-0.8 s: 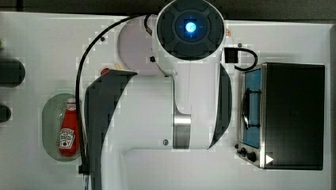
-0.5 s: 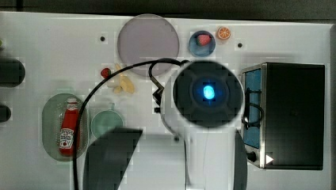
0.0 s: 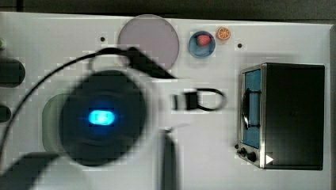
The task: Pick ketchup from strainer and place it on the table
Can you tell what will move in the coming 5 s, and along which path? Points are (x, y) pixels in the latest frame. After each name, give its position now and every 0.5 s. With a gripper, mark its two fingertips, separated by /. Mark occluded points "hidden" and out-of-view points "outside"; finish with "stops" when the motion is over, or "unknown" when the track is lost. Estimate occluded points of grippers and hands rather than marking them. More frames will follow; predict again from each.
red ketchup bottle: hidden (69, 129) (69, 129) (69, 129) (70, 128) (71, 128) (67, 131) (52, 131) (38, 124) (66, 107) hidden
gripper: (160, 116)/(128, 93) (74, 117)/(40, 109) (45, 134)/(14, 134) (65, 137)/(39, 137) (74, 139)/(50, 139) (79, 135)/(57, 134) (77, 136)/(62, 135) (55, 144)/(37, 140) (33, 138)/(13, 134) (70, 114)/(49, 108) (136, 88)/(118, 76)

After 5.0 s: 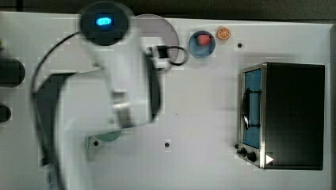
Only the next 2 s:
gripper: (141, 87)/(123, 75) (188, 96)/(172, 83) (192, 108)/(178, 96) (187, 117)/(172, 107) (191, 111)/(171, 97)

